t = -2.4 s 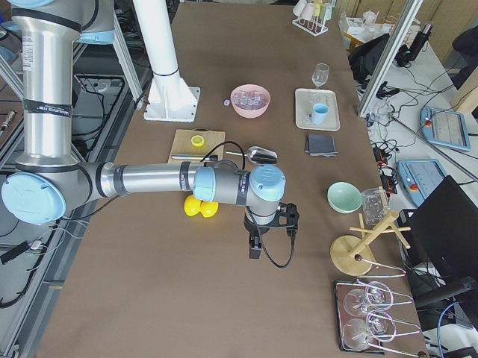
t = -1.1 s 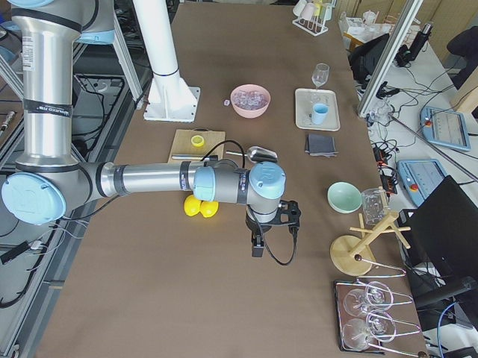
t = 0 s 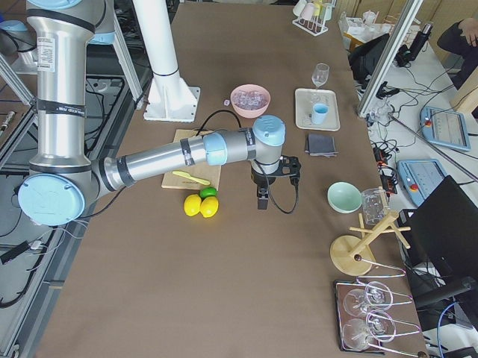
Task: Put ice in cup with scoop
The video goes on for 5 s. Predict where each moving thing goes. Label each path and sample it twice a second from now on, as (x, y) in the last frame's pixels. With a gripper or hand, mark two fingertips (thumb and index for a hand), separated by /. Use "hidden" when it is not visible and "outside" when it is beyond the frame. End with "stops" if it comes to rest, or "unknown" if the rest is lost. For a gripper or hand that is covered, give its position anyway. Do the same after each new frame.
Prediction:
metal ice scoop: hidden hidden hidden (257, 155) (257, 155) (257, 155) (257, 155) (257, 155) (257, 156) (258, 155) (266, 150)
human hand: (463, 35)/(469, 43) outside outside outside (469, 40)/(467, 44) (468, 40)/(471, 39) (468, 40)/(475, 35) (469, 40)/(471, 39) (470, 40)/(468, 42) (471, 40)/(465, 46) (471, 40)/(465, 46)
robot's left gripper: outside outside outside (265, 3)/(263, 6) (268, 16)/(262, 18) (265, 27)/(258, 28) (259, 37)/(252, 39) (255, 49)/(245, 51) (250, 59)/(239, 61) (249, 67)/(237, 68) (243, 73)/(230, 74)
robot's right gripper: (260, 185)/(261, 207) (256, 157)/(254, 176) (243, 146)/(242, 163) (235, 150)/(234, 165) (233, 149)/(232, 164) (233, 150)/(232, 164) (234, 151)/(233, 163) (233, 152)/(232, 163) (233, 152)/(232, 162) (232, 155)/(231, 158) (230, 154)/(230, 157)

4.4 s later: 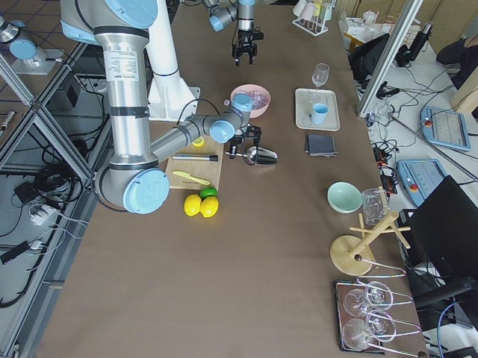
metal ice scoop: (257, 156) (264, 151) (271, 146) (274, 144) (268, 148) (264, 149) (265, 141) (266, 134) (267, 119) (264, 103) (260, 96)
human hand: (471, 40)/(465, 46) (471, 40)/(465, 46) (471, 40)/(465, 46) (471, 40)/(465, 46) (471, 40)/(465, 46) (471, 40)/(465, 46) (471, 40)/(466, 46) (471, 40)/(467, 46) (471, 40)/(466, 46) (472, 37)/(473, 35) (467, 33)/(474, 25)
robot's left gripper: (250, 65)/(238, 66) (244, 72)/(231, 74) (244, 79)/(231, 79) (250, 80)/(235, 82) (253, 82)/(238, 84) (254, 82)/(239, 84) (253, 82)/(237, 84) (254, 82)/(239, 84) (256, 85)/(241, 87) stops
robot's right gripper: (232, 154)/(231, 159) (231, 155)/(230, 158) (237, 149)/(237, 153) (251, 155)/(253, 158) (244, 158)/(247, 161) (249, 162)/(254, 164) (257, 154)/(263, 155) (254, 145)/(260, 147) (257, 129)/(262, 130) (256, 107)/(261, 108) (256, 97)/(261, 98)

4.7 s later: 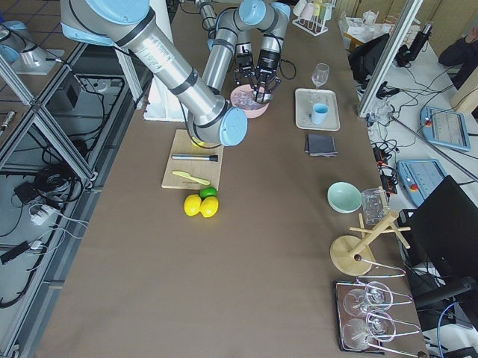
metal ice scoop: (262, 97) (259, 96) (255, 96) (252, 97) (248, 99) stops
human hand: (472, 37)/(477, 30) (465, 31)/(473, 23) (457, 25)/(469, 17) (460, 21)/(463, 10) (462, 26)/(465, 15) (464, 31)/(468, 22) (466, 33)/(472, 26) (468, 35)/(475, 30) (469, 37)/(474, 34) (469, 39)/(470, 40) (470, 40)/(465, 46)
robot's right gripper: (256, 103)/(261, 104) (254, 96)/(259, 97) (245, 94)/(249, 95) (241, 93)/(245, 94) (236, 93)/(240, 94) (232, 93)/(236, 94) (233, 94)/(237, 95) (235, 96)/(239, 97) (239, 99)/(243, 100) (239, 103)/(243, 104) (238, 107)/(242, 108)

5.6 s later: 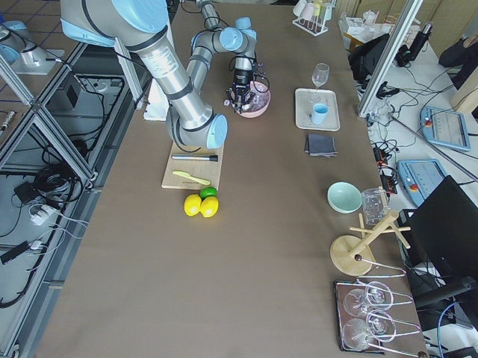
metal ice scoop: (246, 104) (245, 106) (243, 106) (242, 106) (245, 106) (250, 106) (251, 106) (252, 105) (254, 104) (256, 103) (257, 101)
human hand: (470, 40)/(465, 46) (470, 42)/(465, 48) (470, 42)/(466, 48) (470, 42)/(466, 48) (471, 42)/(466, 48) (471, 41)/(466, 48) (470, 40)/(465, 46) (470, 39)/(465, 44) (470, 38)/(469, 39) (470, 37)/(474, 34) (471, 37)/(477, 31)
robot's right gripper: (236, 113)/(240, 114) (237, 117)/(241, 118) (237, 119)/(241, 119) (233, 120)/(237, 121) (236, 120)/(241, 121) (242, 122)/(246, 122) (244, 122)/(248, 123) stops

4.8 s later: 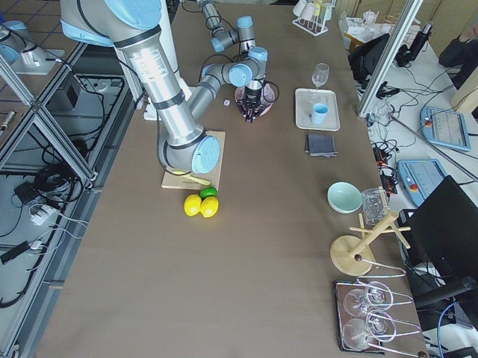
metal ice scoop: (257, 102) (258, 98) (260, 94) (262, 91) (267, 89) (276, 90) (291, 97) (305, 104) (313, 104) (312, 101) (307, 99)
human hand: (471, 37)/(477, 31) (471, 37)/(477, 32) (471, 38)/(477, 32) (471, 38)/(477, 32) (471, 38)/(477, 32) (471, 38)/(475, 34) (471, 39)/(471, 39) (471, 40)/(467, 43) stops
robot's right gripper: (246, 121)/(250, 122) (246, 120)/(250, 121) (247, 116)/(251, 116) (249, 109)/(253, 110) (253, 109)/(256, 110) (256, 111)/(259, 113) (261, 114)/(264, 117) (279, 113)/(281, 116) (290, 105)/(292, 108) (288, 95)/(289, 98) (281, 93)/(283, 95)

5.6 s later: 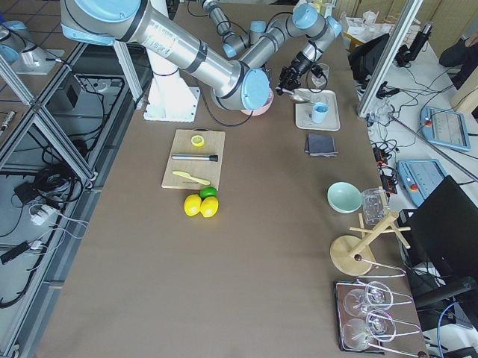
metal ice scoop: (301, 96) (301, 97) (300, 97) (291, 105) (281, 118) (271, 131) (262, 145) (258, 152) (255, 159) stops
human hand: (471, 40)/(466, 46) (471, 40)/(466, 46) (471, 40)/(466, 46) (471, 40)/(466, 46) (471, 40)/(466, 46) (471, 40)/(466, 46) (471, 40)/(465, 46) (471, 38)/(471, 39) (471, 37)/(477, 31) stops
robot's left gripper: (265, 89)/(250, 89) (265, 89)/(250, 89) (265, 89)/(250, 89) (265, 88)/(250, 89) (265, 88)/(250, 89) (265, 87)/(249, 88) (265, 86)/(250, 87) (267, 81)/(252, 82) (267, 75)/(252, 75) (271, 63)/(256, 65) (272, 45)/(259, 48)
robot's right gripper: (276, 92)/(278, 95) (275, 90)/(276, 93) (273, 92)/(275, 95) (265, 101)/(267, 104) (249, 118)/(250, 121) (239, 140)/(239, 143) (232, 142)/(232, 146) (229, 153)/(228, 157) stops

